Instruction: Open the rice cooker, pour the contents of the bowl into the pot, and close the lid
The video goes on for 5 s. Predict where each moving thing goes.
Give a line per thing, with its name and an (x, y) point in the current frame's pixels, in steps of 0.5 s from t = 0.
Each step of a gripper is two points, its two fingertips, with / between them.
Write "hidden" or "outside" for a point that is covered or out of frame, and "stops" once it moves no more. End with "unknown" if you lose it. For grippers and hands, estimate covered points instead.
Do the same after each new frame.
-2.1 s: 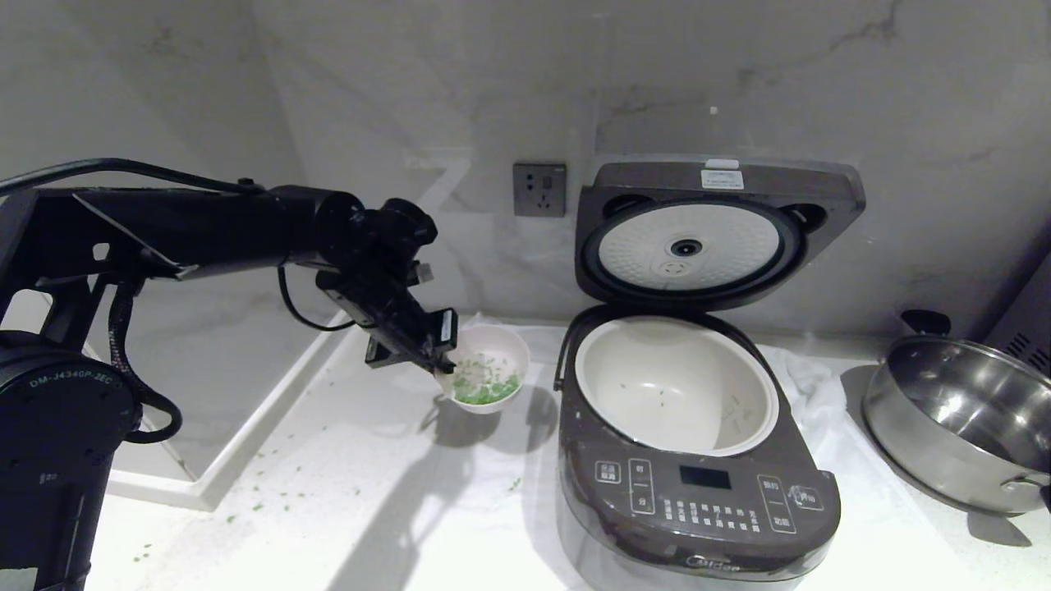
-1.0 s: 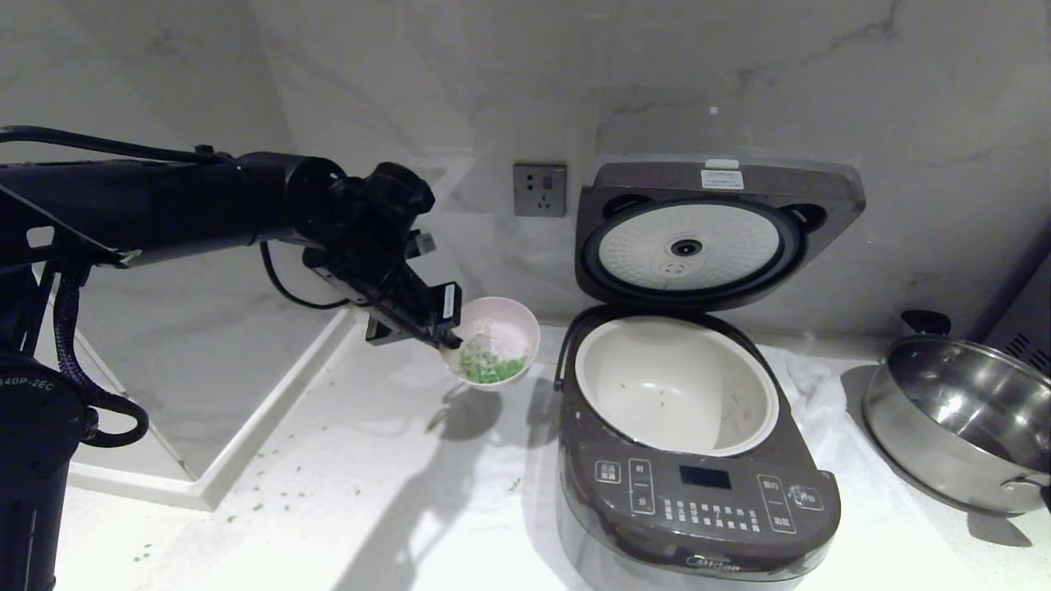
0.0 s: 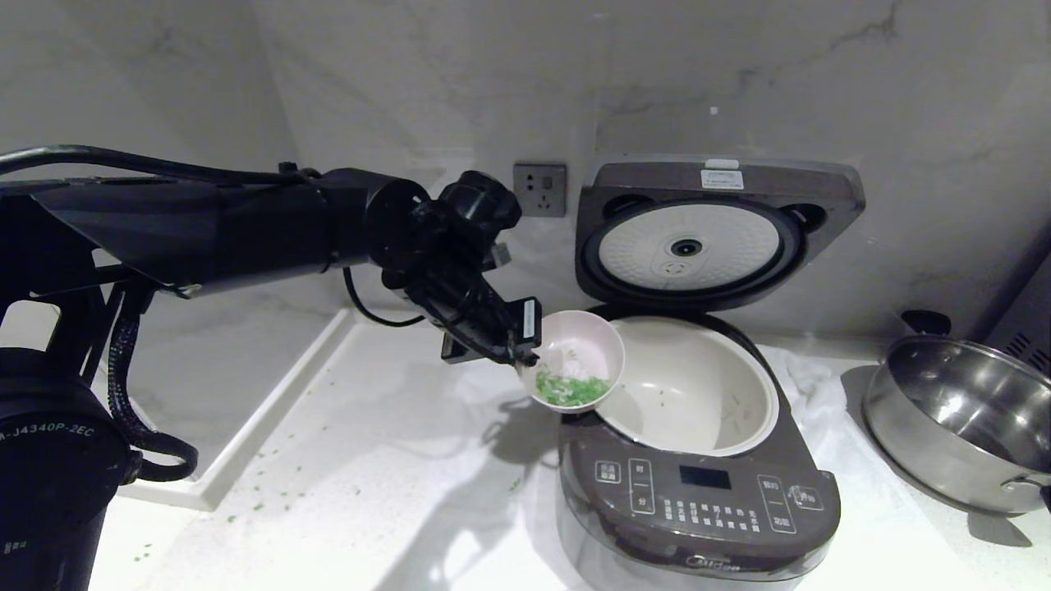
pink bowl: (571, 361) (625, 383) (666, 391) (669, 360) (662, 344) (665, 338) (667, 303) (670, 307) (672, 311) stops
robot's left gripper: (526, 362)/(528, 362) (580, 379)/(582, 379) (617, 391)/(620, 391) (620, 355)/(623, 355) (617, 332)/(619, 332) (622, 338)/(624, 337) (621, 293)/(623, 292) (630, 313)/(632, 313) (632, 317)/(634, 317) (631, 304)/(633, 304) (628, 298)/(630, 298)

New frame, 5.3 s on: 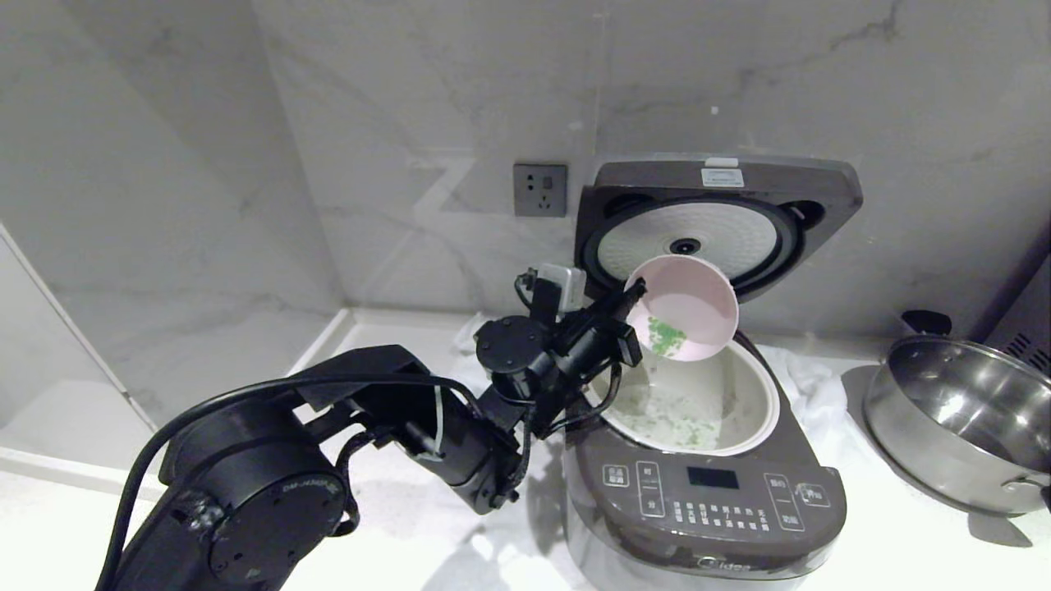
pink bowl: (681, 307) (663, 337) (662, 311) (649, 324) (627, 341) (585, 348) (512, 354) (457, 392) (440, 442) (447, 476) (452, 496)
robot's left gripper: (635, 286)/(638, 287) (623, 313)/(625, 314) (619, 279)/(621, 280) (601, 311)/(603, 312) (598, 283)/(600, 284) (543, 330)/(546, 331) (468, 336)/(471, 336) (408, 372)/(411, 371) (408, 442)/(411, 442) (421, 465)/(424, 465) (397, 470)/(438, 464)

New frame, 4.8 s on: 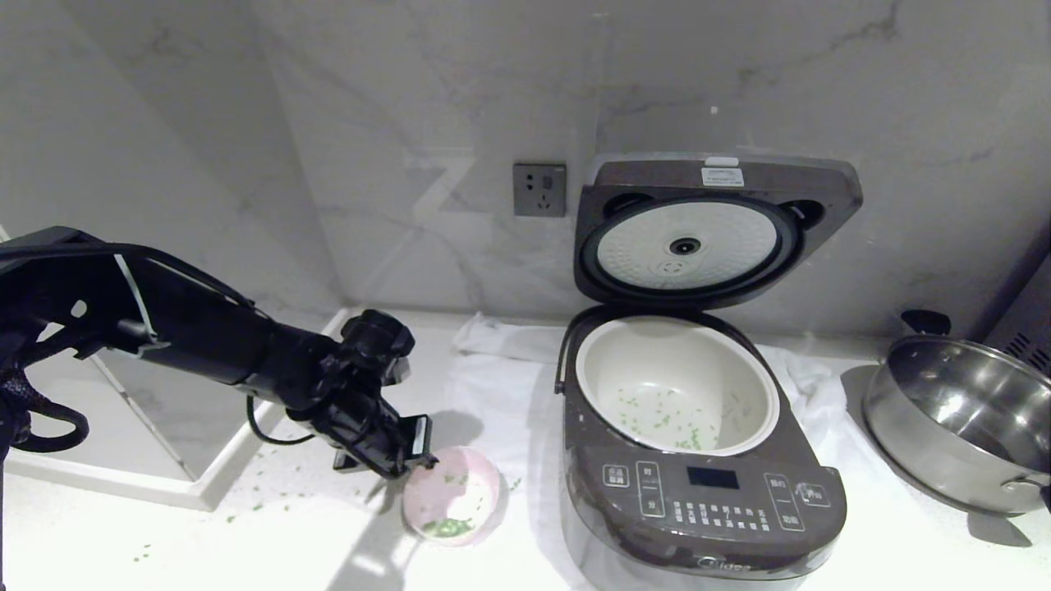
robot's left gripper: (406, 472)/(432, 469) (387, 460)/(441, 452) (375, 445)/(439, 435) (406, 446)/(410, 446) (386, 412)/(389, 411) (256, 381)/(259, 381) outside outside outside outside outside

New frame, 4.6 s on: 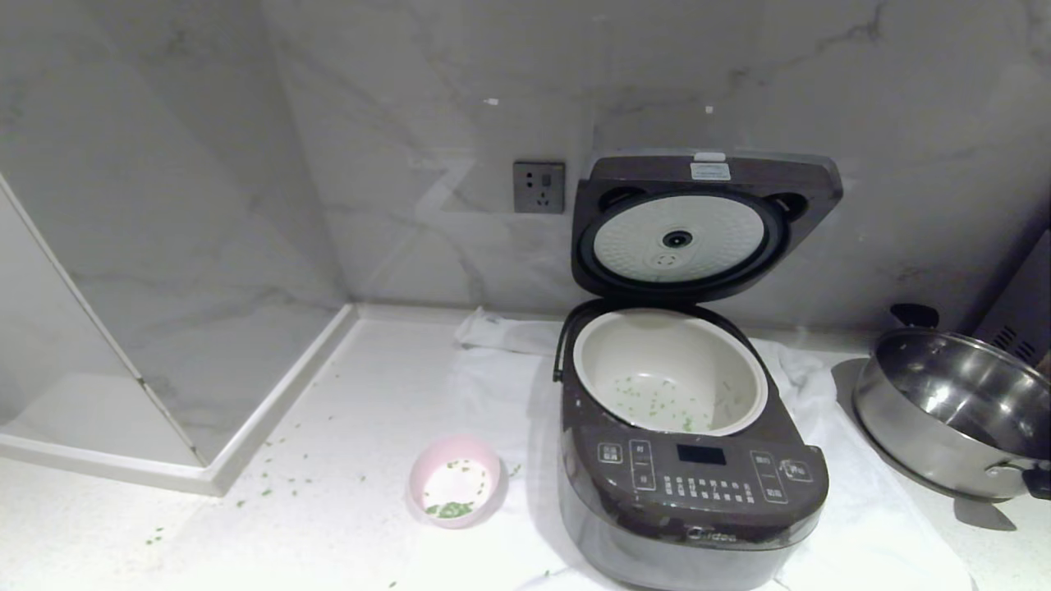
robot's left gripper: outside outside outside outside outside outside (342, 47)/(345, 46) (524, 42)/(528, 40) (591, 82)/(594, 81) (597, 91)/(600, 90) (583, 77)/(587, 76)
robot's right gripper: outside outside outside outside outside outside outside outside outside outside (929, 40)/(931, 40)

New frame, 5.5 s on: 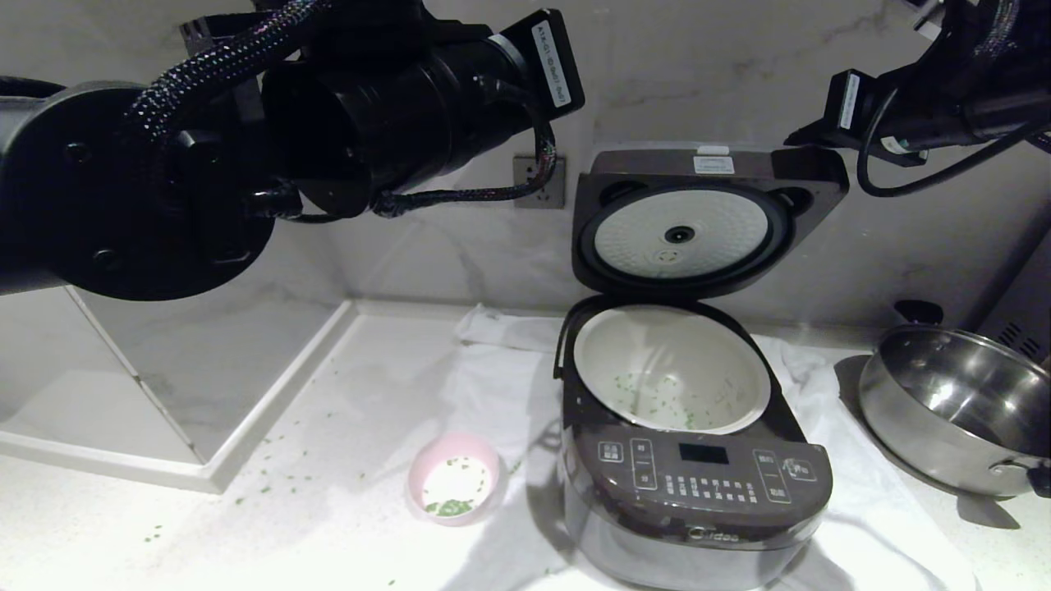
rice cooker lid: (700, 220) (701, 226) (700, 221) (700, 220) (700, 220) (700, 220) (694, 231) (700, 270) (702, 313) (700, 332) (697, 351)
robot's left gripper: (550, 83)/(553, 81) (544, 88)/(547, 86) (572, 152)/(576, 151) (576, 159)/(579, 158) (556, 154)/(560, 153) (550, 166)/(553, 165) (538, 161)/(541, 160) (530, 136)/(533, 135) (548, 215)/(551, 214) (589, 274)/(592, 275) (591, 334)/(594, 335)
robot's right gripper: (791, 136)/(792, 137) (790, 163)/(791, 164) (809, 194)/(810, 195) (845, 152)/(846, 153) (843, 129)/(844, 129) (813, 139)/(814, 140) (784, 172)/(785, 173) (787, 239)/(788, 240) (792, 297)/(794, 298) (787, 337)/(788, 338) (783, 354)/(784, 355)

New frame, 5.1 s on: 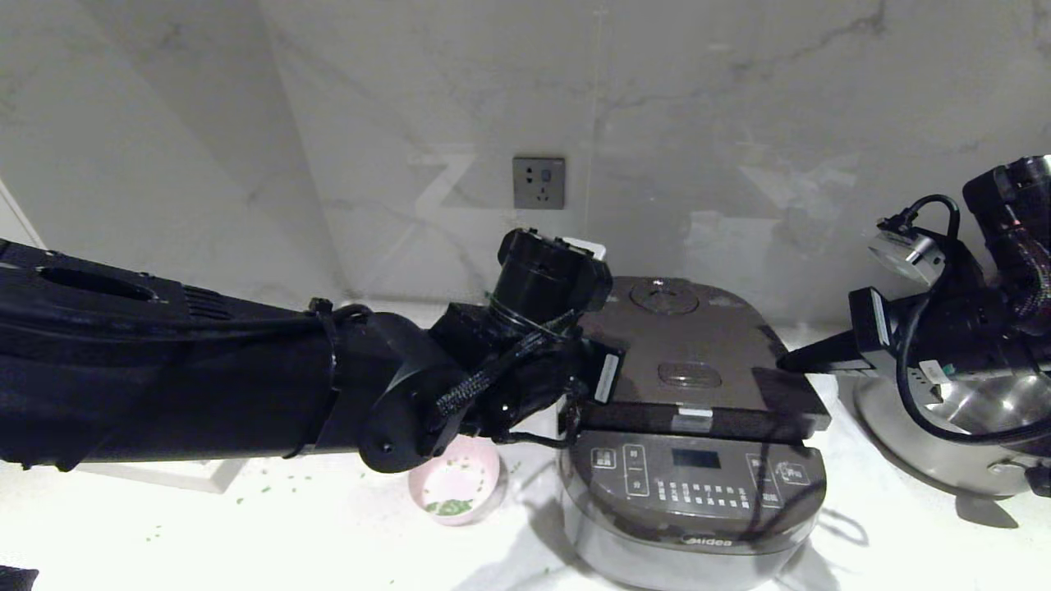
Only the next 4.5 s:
robot's left gripper: (588, 349)/(591, 350) (589, 369)/(592, 371) (602, 377)/(605, 379) (612, 379)/(615, 380) (616, 391)/(618, 392) (619, 401)/(622, 403) (618, 338)/(621, 339) (595, 330)/(598, 331) (480, 321)/(484, 322) (252, 312)/(255, 312)
robot's right gripper: (782, 357)/(783, 358) (773, 379)/(774, 380) (755, 396)/(756, 397) (754, 405)/(755, 406) (755, 409)/(756, 410) (756, 409)/(757, 410) (765, 385)/(766, 385) (770, 373)/(771, 374) (789, 371)/(790, 371) (809, 355)/(810, 356)

